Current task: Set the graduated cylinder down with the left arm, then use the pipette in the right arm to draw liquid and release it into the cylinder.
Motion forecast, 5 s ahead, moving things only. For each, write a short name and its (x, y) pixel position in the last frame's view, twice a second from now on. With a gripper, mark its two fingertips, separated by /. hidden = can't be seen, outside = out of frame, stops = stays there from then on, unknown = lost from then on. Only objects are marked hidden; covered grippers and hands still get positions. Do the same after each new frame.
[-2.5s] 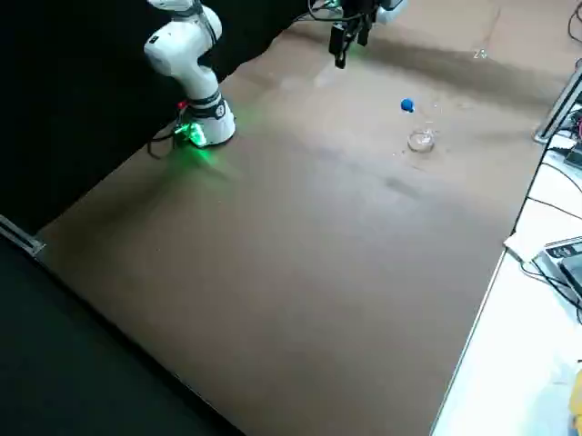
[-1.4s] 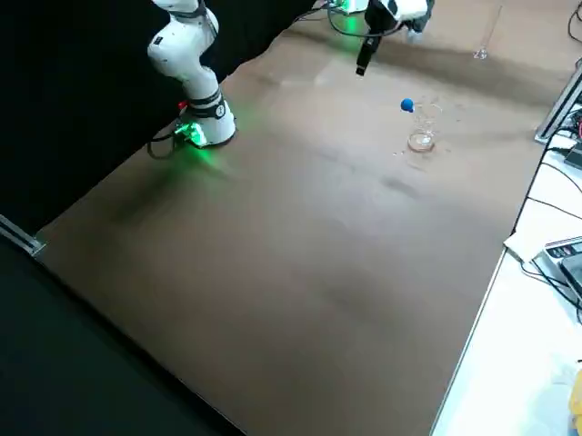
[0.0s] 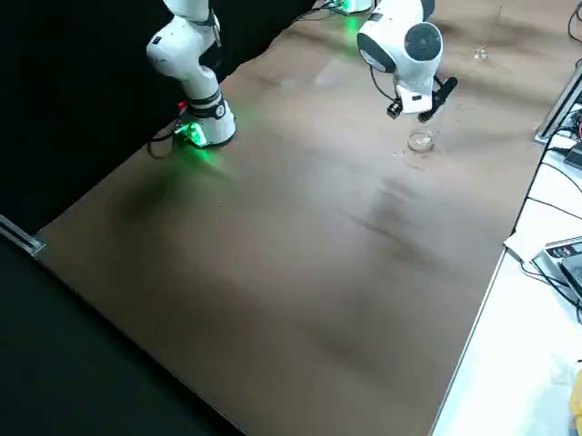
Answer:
clear glass graduated cylinder: (489, 31) (489, 31) (489, 31) (489, 31) (489, 31) (490, 30) (489, 30) (477, 42) (463, 54) (455, 62) (454, 64)
robot's left gripper: outside (486, 18)/(507, 25) (482, 21)/(504, 26) (475, 25)/(497, 28) (482, 26)/(496, 28) (484, 27)/(493, 28) (487, 24)/(496, 25) (474, 35)/(483, 37) (457, 54)/(466, 56) (448, 64)/(457, 66) (444, 63)/(466, 68)
robot's right gripper: (396, 112)/(412, 91) (398, 114)/(411, 97) (399, 114)/(409, 99) (401, 110)/(408, 101) (403, 107)/(405, 104) (403, 106)/(405, 104) (401, 108)/(407, 101) stops

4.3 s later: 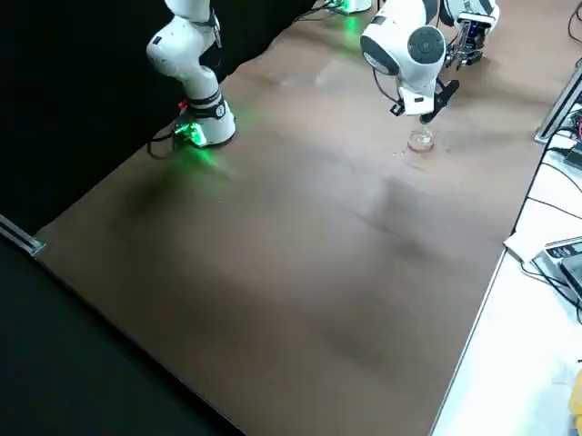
glass pipette with blue bulb: (417, 118) (417, 118) (418, 118) (418, 117) (419, 115) (419, 111) (418, 108) (416, 104) (415, 100) (414, 96) (414, 92)
robot's left gripper: (451, 60)/(460, 62) (445, 65)/(460, 68) (454, 59)/(479, 63) (481, 28)/(505, 35) outside outside outside outside outside stops
robot's right gripper: (402, 108)/(410, 99) (403, 108)/(410, 99) (404, 106)/(410, 98) (405, 106)/(411, 98) (407, 102)/(413, 95) (408, 98)/(414, 90) (406, 92)/(412, 85) (403, 86)/(409, 78) (405, 81)/(411, 73) (403, 80)/(409, 71) (402, 74)/(408, 65)

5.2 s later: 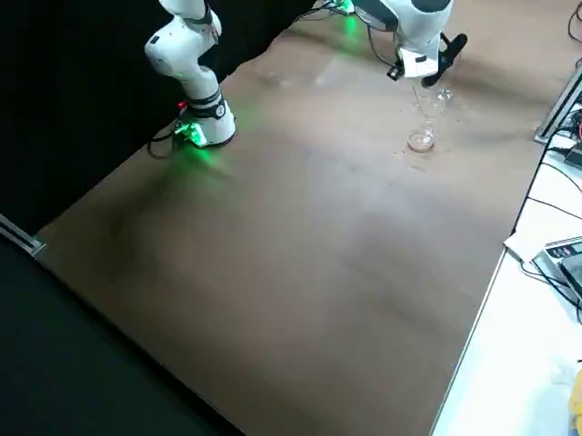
glass pipette with blue bulb: (414, 90) (417, 78) (421, 67) (424, 56) (427, 45) (430, 34) (434, 23) (438, 15) (443, 12) (450, 11) (456, 6)
robot's right gripper: (401, 70)/(407, 62) (402, 65)/(408, 56) (407, 55)/(413, 46) (413, 40)/(419, 31) (418, 29)/(424, 20) (421, 21)/(428, 12) (421, 14)/(428, 5) (423, 4)/outside outside outside outside

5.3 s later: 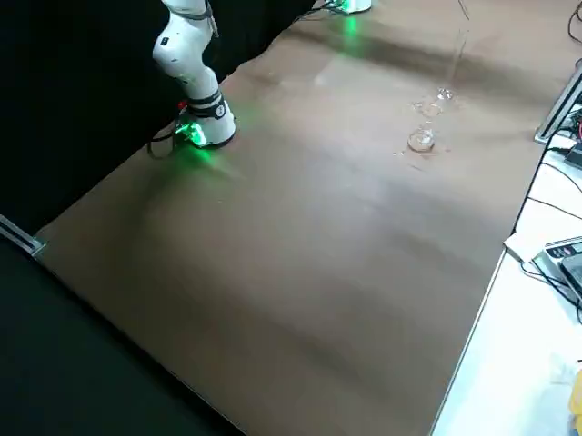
glass pipette with blue bulb: (460, 2) (458, 5) (455, 9) (453, 12) (452, 12) (451, 13) (450, 13) (448, 13) (448, 12) (448, 8) (449, 6)

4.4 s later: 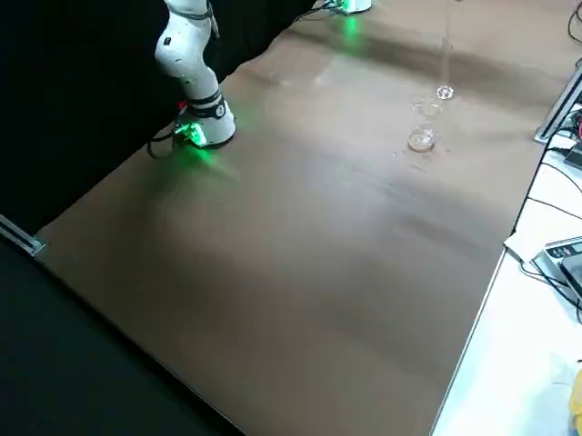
glass pipette with blue bulb: (448, 8) (449, 6) (451, 5) (454, 5) (457, 5) (459, 5) (460, 5) (461, 4) (461, 3) (453, 22) (442, 48)
robot's right gripper: outside outside outside outside outside outside outside outside outside outside (436, 35)/(438, 33)

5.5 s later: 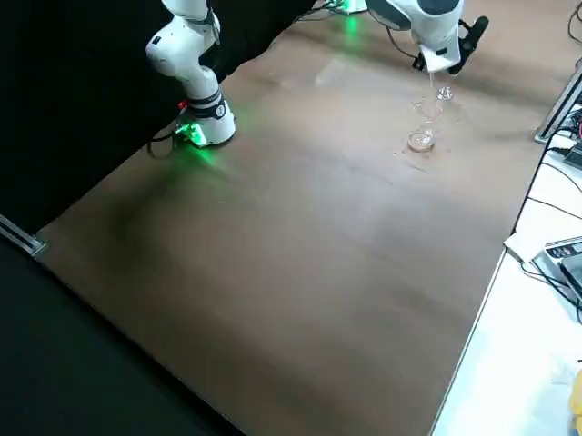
glass pipette with blue bulb: (431, 73) (425, 87) (420, 101) (420, 108) (419, 114) stops
robot's right gripper: (428, 54)/(430, 51) (419, 65)/(420, 62) (415, 76)/(416, 74) (416, 85)/(418, 83) (411, 98)/(421, 76) (400, 98)/(412, 69) (378, 70)/(388, 45) (358, 47)/(369, 25) (353, 46)/(364, 24) (351, 43)/(363, 22) (348, 41)/(361, 20)

